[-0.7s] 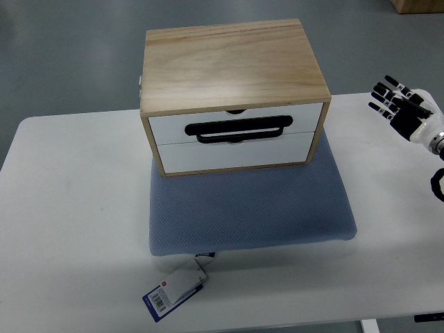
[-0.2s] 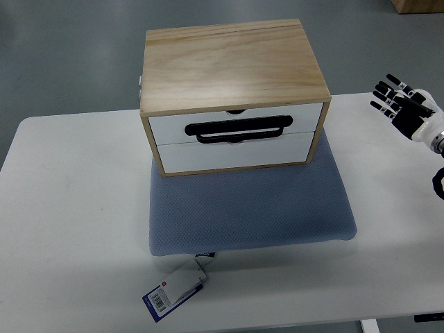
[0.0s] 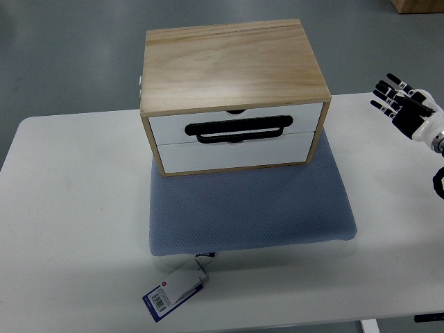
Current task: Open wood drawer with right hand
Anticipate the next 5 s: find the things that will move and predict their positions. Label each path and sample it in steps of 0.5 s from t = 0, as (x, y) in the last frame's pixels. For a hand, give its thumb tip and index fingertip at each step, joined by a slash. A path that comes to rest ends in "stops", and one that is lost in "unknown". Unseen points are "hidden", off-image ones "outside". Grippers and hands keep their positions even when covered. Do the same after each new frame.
right robot hand: (377, 86)/(371, 102) (379, 85)/(373, 101) (382, 83)/(376, 99) (389, 77)/(384, 92) (397, 49)/(395, 53) (366, 31)/(364, 14) (318, 61)/(312, 35) (282, 113)/(266, 81) (258, 149)/(239, 113) (252, 161)/(243, 123) (252, 168)/(248, 129)

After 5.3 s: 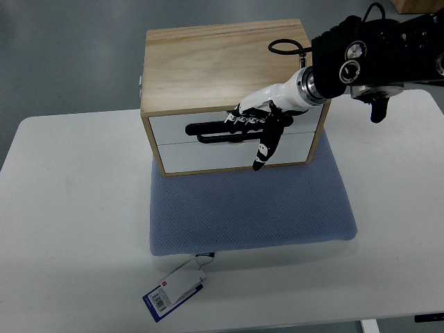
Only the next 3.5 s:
white-front wooden drawer with black handle: (237, 123) (238, 132) (241, 142) (243, 149) stops
right robot hand: (255, 169)/(252, 131) (267, 182)/(260, 146) (279, 199)/(268, 165) (290, 205)/(276, 169) (288, 162)/(273, 126) (287, 118)/(271, 83) outside (395, 19)/(397, 34)

